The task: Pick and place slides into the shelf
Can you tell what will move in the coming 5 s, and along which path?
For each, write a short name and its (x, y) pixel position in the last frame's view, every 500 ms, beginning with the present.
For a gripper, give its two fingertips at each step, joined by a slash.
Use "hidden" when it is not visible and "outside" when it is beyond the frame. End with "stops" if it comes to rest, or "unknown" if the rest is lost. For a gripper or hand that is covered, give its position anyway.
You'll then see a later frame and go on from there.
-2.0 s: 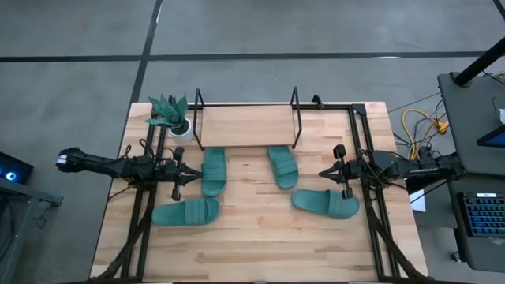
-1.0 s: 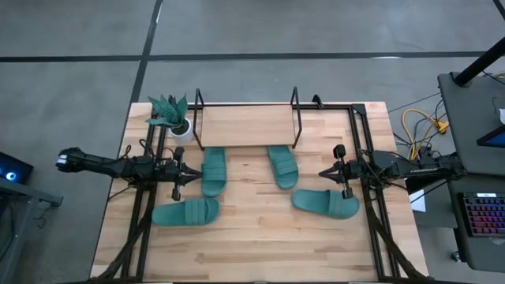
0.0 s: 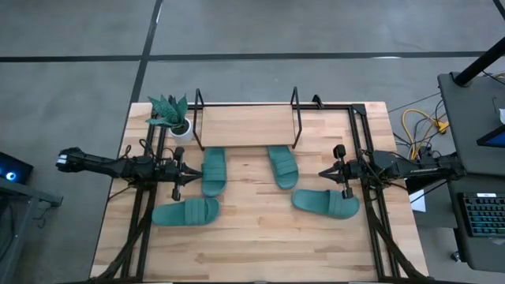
robot's left gripper: (204, 176)/(204, 177) (204, 176)/(204, 177) (203, 174)/(203, 175) (194, 162)/(194, 165) (197, 156)/(197, 168) (205, 165)/(203, 178) stops
robot's right gripper: (319, 174)/(319, 174) (319, 174)/(319, 174) (319, 174)/(319, 174) (325, 163)/(325, 161) (316, 169)/(315, 160) (299, 178)/(298, 169) (291, 188)/(291, 180) (289, 188)/(289, 181) (285, 178)/(285, 172) (286, 169)/(286, 163) (286, 167)/(286, 165)

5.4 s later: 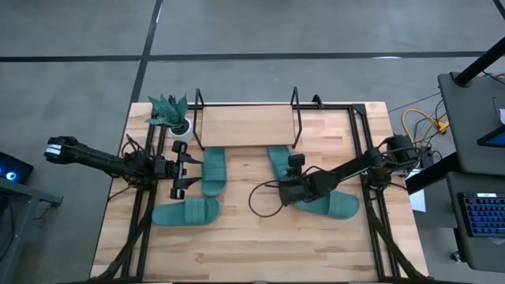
teal slide sandal: (282, 165) (275, 174) (272, 183) (272, 175) (271, 150) (276, 140) (280, 132) stops
robot's right gripper: (286, 172)/(286, 171) (279, 181)/(279, 181) (276, 180)/(276, 179) (276, 169)/(276, 168) (277, 150)/(278, 149) (284, 133)/(284, 132) (284, 130)/(284, 130) (287, 128)/(287, 128) (286, 129)/(286, 129) stops

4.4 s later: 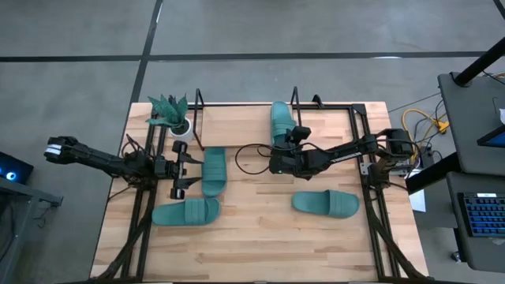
robot's right gripper: (287, 130)/(287, 130) (284, 132)/(284, 132) (282, 136)/(285, 130) (283, 140)/(287, 133) (280, 144)/(283, 136) (284, 146)/(287, 138) (284, 147)/(287, 139) (284, 159)/(287, 150) (303, 175)/(308, 166) (322, 191)/(330, 185) (328, 197)/(335, 192)

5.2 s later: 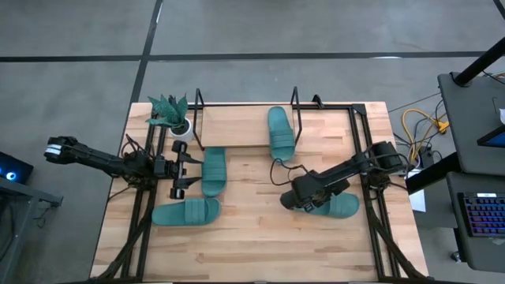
teal slide sandal: (326, 203) (322, 202) (318, 202) (314, 201) (302, 200) (290, 199) (262, 214) (259, 228) (260, 235) stops
robot's left gripper: (203, 163)/(202, 176) (203, 163)/(202, 176) (203, 163)/(202, 176) (203, 163)/(202, 176) (203, 163)/(202, 176) (202, 163)/(201, 176) (202, 178)/(199, 191) (217, 184)/(214, 197) (229, 187)/(225, 200) (235, 199)/(230, 211) (234, 199)/(228, 210)
robot's right gripper: (328, 197)/(336, 192) (330, 199)/(336, 192) (332, 195)/(332, 195) (326, 189)/(326, 188) (316, 185)/(316, 185) (292, 177)/(292, 177) (259, 191)/(259, 191) (250, 209)/(250, 208) (249, 212)/(249, 212) stops

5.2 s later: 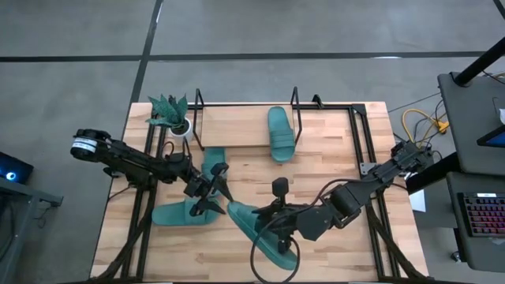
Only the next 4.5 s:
teal slide sandal: (262, 234) (262, 234) (261, 233) (260, 230) (258, 228) (258, 226) (260, 210) (265, 178) (265, 143) (256, 129)
robot's left gripper: (232, 202)/(225, 214) (236, 195)/(231, 208) (234, 201)/(227, 213) (237, 200)/(231, 212) (243, 205)/(241, 210) (242, 205)/(241, 206) (242, 201)/(242, 201) (251, 174)/(251, 175) (243, 148)/(243, 149) (238, 145)/(239, 146)
robot's right gripper: (254, 212)/(254, 212) (253, 213)/(253, 212) (252, 210)/(252, 210) (249, 206)/(249, 205) (249, 206)/(249, 205) (253, 199)/(253, 195) (265, 193)/(267, 184) (290, 185)/(293, 175) (292, 190)/(293, 182) (284, 178)/(285, 166)

